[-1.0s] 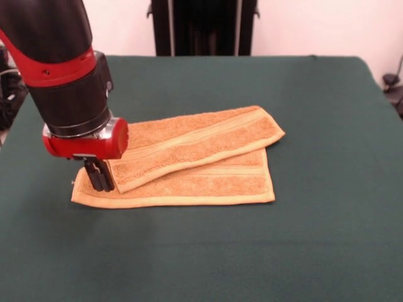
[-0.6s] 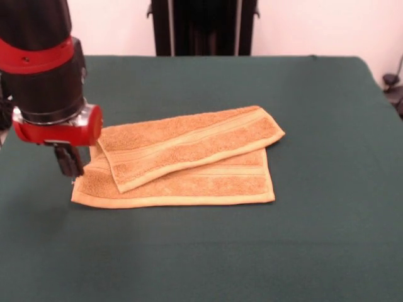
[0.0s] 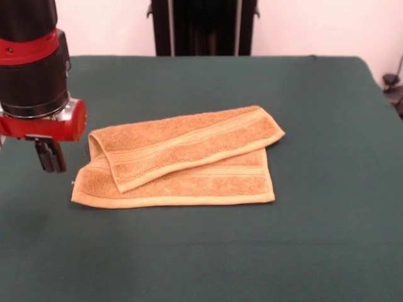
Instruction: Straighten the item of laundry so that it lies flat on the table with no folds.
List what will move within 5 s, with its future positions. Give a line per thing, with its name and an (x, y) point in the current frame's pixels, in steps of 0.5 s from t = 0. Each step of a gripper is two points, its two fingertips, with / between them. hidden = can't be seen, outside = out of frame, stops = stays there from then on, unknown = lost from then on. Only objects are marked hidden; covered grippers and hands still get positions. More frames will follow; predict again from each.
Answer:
gripper: (57, 171)/(57, 171) (60, 171)/(60, 171) (105, 162)/(105, 162) (153, 139)/(153, 139) (202, 154)/(202, 154) (246, 177)/(246, 177) (243, 193)/(243, 193) (202, 150)/(202, 150) (159, 122)/(159, 122) (177, 128)/(177, 128) (205, 150)/(205, 150)

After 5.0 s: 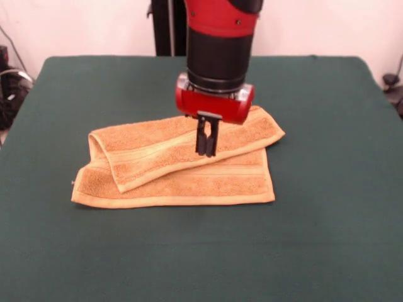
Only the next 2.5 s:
orange towel: (182, 161) (182, 161) (179, 165) (176, 169) stops
gripper: (205, 150)/(205, 150) (202, 179)/(202, 179) (193, 206)/(193, 206) (177, 214)/(177, 214) (153, 212)/(153, 212) (147, 197)/(147, 197)

